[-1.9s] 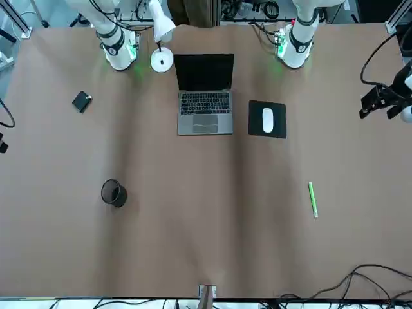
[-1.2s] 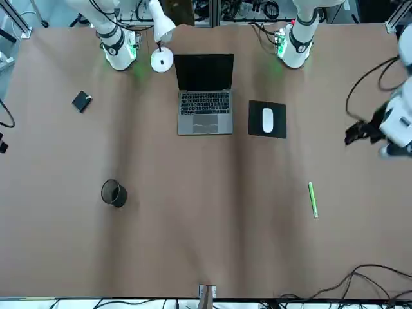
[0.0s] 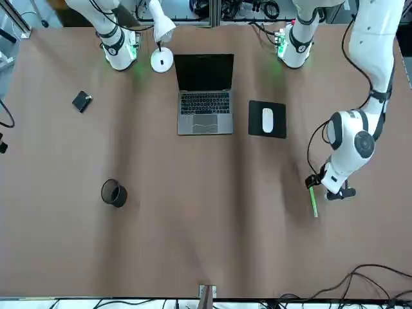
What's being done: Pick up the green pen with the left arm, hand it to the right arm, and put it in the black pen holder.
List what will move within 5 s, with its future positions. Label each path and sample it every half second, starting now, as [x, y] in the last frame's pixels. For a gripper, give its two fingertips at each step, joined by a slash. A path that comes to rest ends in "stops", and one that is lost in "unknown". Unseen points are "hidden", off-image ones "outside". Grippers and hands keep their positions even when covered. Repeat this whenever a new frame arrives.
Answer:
green pen: [313, 200] [313, 200] [314, 203] [317, 210] [294, 205] [262, 186] [238, 155] [228, 147] [212, 142] [201, 139] [189, 135]
left gripper: [5, 153]/[0, 149] [5, 153]/[0, 149] [5, 153]/[0, 149] [5, 153]/[0, 149] [6, 153]/[0, 149] [6, 153]/[0, 149] [18, 153]/[12, 151] [71, 166]/[60, 163] [121, 165]/[111, 164] [145, 159]/[137, 152] [169, 154]/[163, 139]
right gripper: [307, 187]/[319, 183] [306, 188]/[317, 185] [308, 191]/[317, 189] [312, 196]/[317, 195] [293, 189]/[299, 191] [268, 169]/[273, 175] [248, 145]/[253, 151] [241, 137]/[245, 143] [226, 132]/[229, 139] [214, 130]/[217, 136] [202, 127]/[205, 134]

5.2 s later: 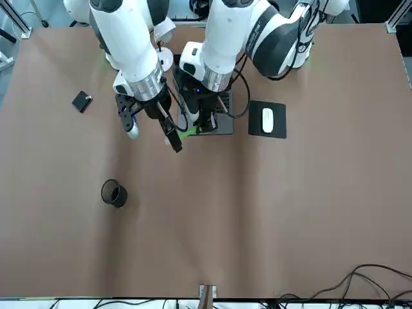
green pen: [185, 134] [185, 134] [185, 134] [185, 134] [185, 135] [185, 135] [180, 138] [154, 154] [128, 169] [107, 185] [103, 202]
left gripper: [178, 151]/[173, 135] [177, 149]/[173, 135] [176, 148]/[173, 136] [176, 146]/[173, 137] [176, 145]/[174, 138] [176, 145]/[174, 138] [172, 148]/[169, 142] [148, 161]/[146, 160] [124, 174]/[122, 179] [105, 188]/[103, 198] [104, 204]/[101, 213]
right gripper: [198, 126]/[200, 133] [198, 126]/[200, 133] [198, 126]/[200, 133] [198, 127]/[200, 134] [197, 128]/[200, 135] [197, 127]/[200, 136] [206, 123]/[212, 139] [244, 119]/[255, 127] [282, 116]/[298, 116] [317, 116]/[339, 109] [340, 125]/[367, 120]

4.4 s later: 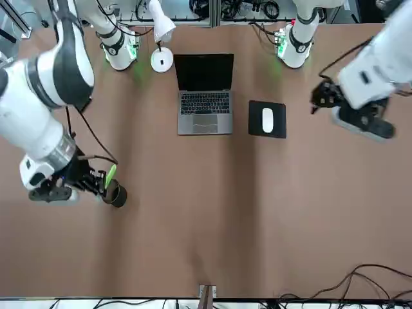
green pen: [107, 182] [104, 200] [98, 211] [102, 205] [104, 205] [106, 204] [105, 205] [103, 207] [104, 201] [106, 195] [106, 196]
left gripper: [106, 185]/[104, 194] [105, 202]/[102, 211] [99, 213]/[96, 220] [102, 207]/[100, 214] [104, 207]/[102, 214] [107, 206]/[105, 214] [107, 207]/[105, 215] [104, 209]/[102, 217] [106, 203]/[103, 211] [107, 196]/[105, 204] [107, 197]/[104, 204]
right gripper: [312, 113]/[333, 107] [338, 126]/[365, 118] [348, 123]/[377, 126] [350, 126]/[378, 127] [346, 128]/[374, 129] [345, 132]/[373, 134] [346, 134]/[373, 134] [345, 135]/[373, 136] [341, 134]/[368, 136] stops

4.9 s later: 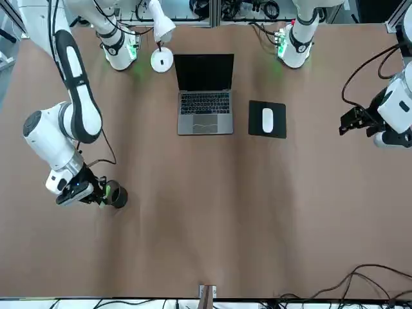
green pen: [106, 196] [108, 197] [111, 197] stops
left gripper: [106, 196]/[104, 204] [109, 198]/[106, 205] [110, 198]/[106, 209] [114, 192]/[96, 213] [103, 190]/[85, 208] [78, 169]/[54, 177] [60, 161]/[32, 164] [55, 156]/[27, 158] [52, 145]/[24, 147] [44, 141]/[16, 142] [37, 141]/[8, 141]
right gripper: [341, 135]/[368, 136] [339, 135]/[366, 137] [338, 136]/[365, 138] [338, 136]/[365, 138] [337, 136]/[363, 139] [336, 137]/[362, 139] stops

